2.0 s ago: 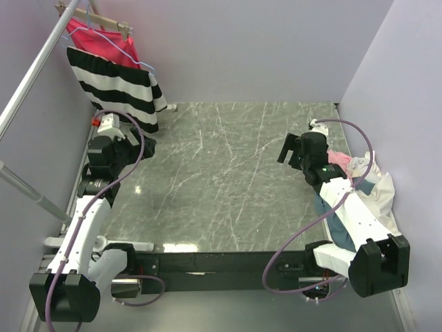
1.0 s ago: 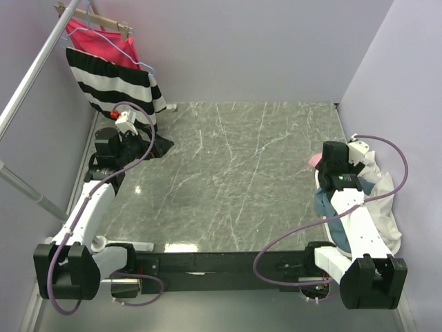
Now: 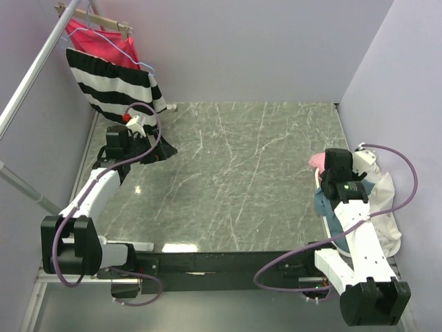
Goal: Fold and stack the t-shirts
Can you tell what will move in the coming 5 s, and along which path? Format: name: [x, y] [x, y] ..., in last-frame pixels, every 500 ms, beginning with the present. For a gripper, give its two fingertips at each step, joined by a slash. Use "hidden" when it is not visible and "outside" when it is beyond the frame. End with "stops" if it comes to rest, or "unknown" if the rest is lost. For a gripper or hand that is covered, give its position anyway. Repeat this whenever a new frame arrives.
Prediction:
blue t-shirt: [342, 211] [341, 211] [339, 203] [332, 169] [290, 143] [246, 147] [213, 173] [215, 183] [215, 184] [213, 177] [188, 189]
robot's left gripper: [160, 154]/[176, 150] [166, 158]/[182, 154] [166, 158]/[182, 154] [165, 150]/[181, 145] [163, 150]/[179, 144] [153, 146]/[170, 139] [145, 147]/[163, 138] [184, 170]/[202, 167] [188, 200]/[205, 200] [191, 156]/[191, 156] [160, 141]/[160, 141]
robot's right gripper: [333, 175]/[344, 184] [332, 186]/[336, 189] [325, 165]/[325, 165] [334, 105]/[334, 105] [299, 60]/[299, 60] [258, 40]/[258, 40] [228, 114]/[228, 114] [268, 144]/[280, 148] [253, 163]/[264, 165] [241, 180]/[249, 181] [220, 207]/[229, 204]

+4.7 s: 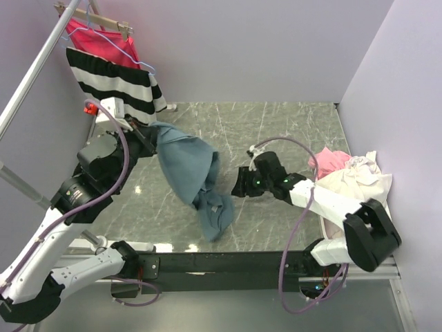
blue t-shirt: [195, 176] [181, 200] [181, 202] [181, 203] [188, 198] [216, 173] [218, 184] [222, 201] [222, 205] stops
robot's left gripper: [160, 126]/[160, 126] [157, 148]/[157, 148] [153, 154]/[153, 154] [151, 158]/[152, 158] [148, 162]/[148, 162] [118, 170]/[118, 170] [104, 177]/[104, 177] [155, 194]/[178, 189] [203, 210]/[225, 215] [212, 224]/[231, 231] [212, 221]/[215, 222]
robot's right gripper: [232, 193]/[240, 192] [200, 209]/[210, 205] [199, 202]/[211, 196] [197, 199]/[209, 191] [213, 178]/[213, 178] [296, 130]/[296, 130] [307, 134]/[307, 134] [266, 182]/[266, 182] [271, 178]/[271, 178] [273, 178]/[273, 178] [275, 178]/[275, 178]

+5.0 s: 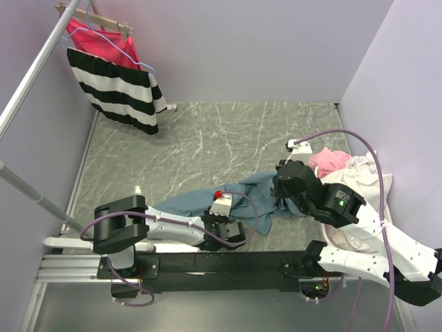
blue t-shirt: [222, 205] [226, 196] [227, 185] [219, 192] [213, 187] [216, 188] [217, 193] stops
robot's left gripper: [212, 221]/[215, 222] [196, 178]/[196, 178] [124, 138]/[124, 138] [99, 128]/[99, 128] [142, 115]/[142, 115] [145, 130]/[145, 130] [148, 155]/[148, 155] [150, 157]/[150, 157] [152, 159]/[152, 159] stops
robot's right gripper: [275, 178]/[275, 178] [284, 162]/[284, 162] [325, 132]/[325, 132] [339, 129]/[339, 129] [277, 133]/[277, 133] [273, 140]/[273, 140] [241, 209]/[252, 206] [263, 144]/[274, 148] [257, 167]/[267, 172] [260, 167]/[260, 167] [264, 148]/[264, 148]

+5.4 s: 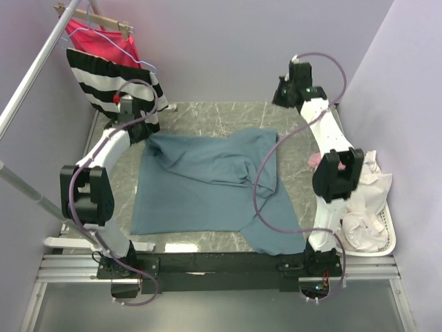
blue t-shirt: [217, 190] [216, 188] [216, 189] [216, 189] [217, 183] [220, 172] [221, 176] [220, 184] [221, 189] stops
robot's left gripper: [145, 136]/[145, 136] [145, 126]/[145, 126] [148, 134]/[148, 134] [148, 134]/[148, 134] [148, 123]/[148, 123] [150, 113]/[150, 113] [153, 131]/[153, 131] [150, 139]/[150, 139] [145, 157]/[145, 157] [138, 163]/[153, 157] [148, 140]/[167, 131]
robot's right gripper: [274, 103]/[274, 103] [278, 126]/[283, 127] [267, 124]/[274, 128] [265, 126]/[267, 126] [270, 107]/[270, 107] [288, 72]/[288, 72] [269, 107]/[269, 107] [276, 128]/[276, 128] [289, 157]/[289, 157] [281, 166]/[294, 171] [278, 133]/[290, 139]

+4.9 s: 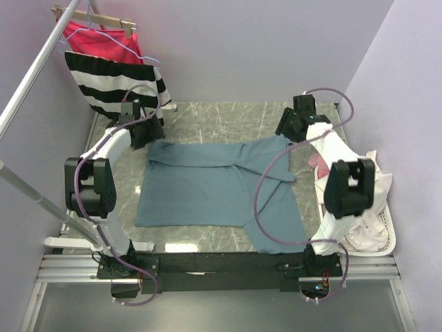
robot's left gripper: [145, 146]/[164, 137] [155, 146]/[172, 138] [155, 147]/[173, 138] [160, 144]/[160, 144] [150, 145]/[150, 145] [126, 151]/[144, 140] [137, 151]/[154, 142] [136, 153]/[145, 147] [135, 150]/[141, 145] [138, 146]/[143, 143] [141, 144]/[141, 144]
robot's right gripper: [278, 134]/[291, 139] [281, 137]/[291, 142] [283, 141]/[293, 147] [290, 143]/[290, 143] [290, 136]/[290, 136] [291, 124]/[301, 130] [268, 133]/[278, 138] [253, 139]/[261, 141] [249, 145]/[256, 147] [249, 146]/[256, 148] [249, 149]/[256, 151]

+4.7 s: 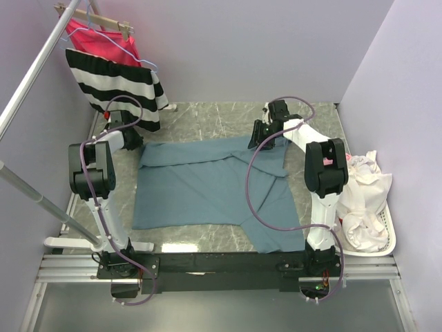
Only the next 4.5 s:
robot's left gripper: [139, 145]/[142, 143] [141, 144]/[141, 144] [130, 144]/[130, 144] [134, 147]/[142, 140] [144, 151]/[150, 146] [143, 149]/[143, 149] [127, 148]/[131, 145] [138, 153]/[145, 148] [144, 151]/[144, 151] [132, 154]/[132, 154]

